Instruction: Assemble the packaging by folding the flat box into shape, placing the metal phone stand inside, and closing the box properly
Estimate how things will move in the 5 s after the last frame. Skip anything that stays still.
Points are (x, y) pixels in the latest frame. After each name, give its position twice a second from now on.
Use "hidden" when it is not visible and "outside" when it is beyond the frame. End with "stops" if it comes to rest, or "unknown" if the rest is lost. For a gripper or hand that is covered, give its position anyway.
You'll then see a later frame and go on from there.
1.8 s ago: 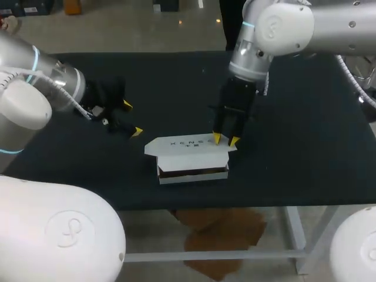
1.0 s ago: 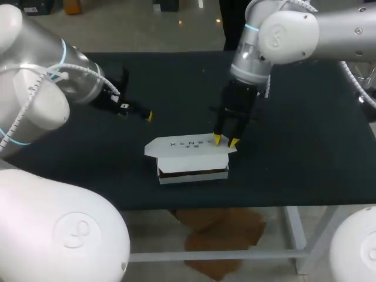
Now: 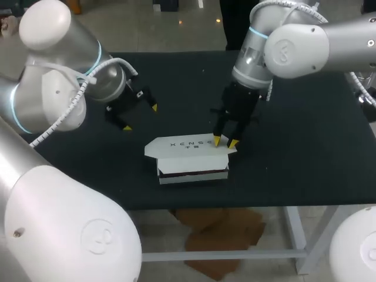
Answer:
robot's left gripper: (139, 116) (146, 125) (145, 124) (150, 131) (149, 137) (151, 140) (155, 148) (157, 154) (159, 158) (162, 160) (161, 161)
robot's right gripper: (225, 143) (226, 146) (227, 146) (227, 147) (227, 147) (227, 148) (227, 148) (226, 149) (228, 152) stops

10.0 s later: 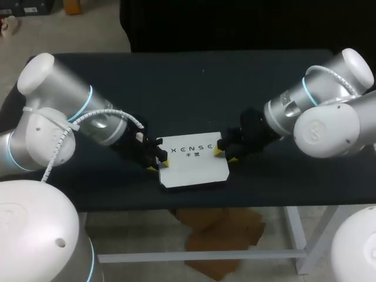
robot's left gripper: (160, 164) (160, 164) (160, 164) (161, 163) (161, 163) (161, 160) (160, 159) (159, 158) (158, 156) (157, 154) (157, 152)
robot's right gripper: (224, 156) (225, 156) (225, 155) (224, 155) (224, 155) (224, 154) (224, 152) (223, 150) (222, 149) (222, 148) (221, 146)

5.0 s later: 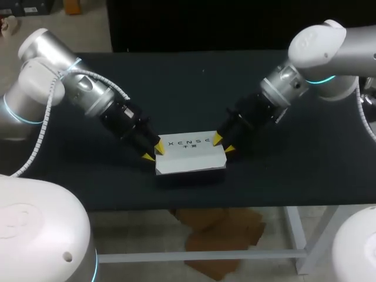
robot's left gripper: (157, 152) (157, 151) (157, 150) (157, 149) (156, 149) (155, 149) (154, 149) (153, 149) (153, 148) (154, 146) (153, 145)

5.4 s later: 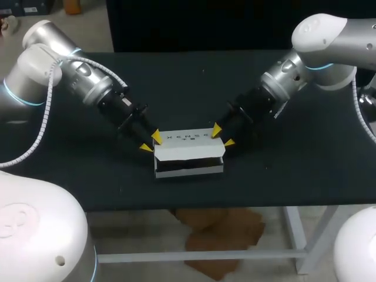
robot's left gripper: (154, 144) (154, 144) (154, 144) (152, 142) (152, 141) (153, 139) (153, 138) stops
robot's right gripper: (221, 140) (221, 140) (221, 139) (222, 138) (221, 136) (221, 135) (220, 134) (220, 132) stops

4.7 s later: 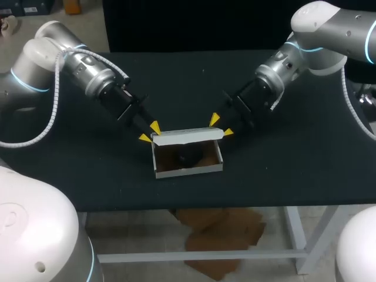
robot's left gripper: (153, 135) (153, 135) (154, 133) (154, 132) (154, 132) (155, 129) (155, 127) (154, 128) (157, 129) (158, 130) (158, 134)

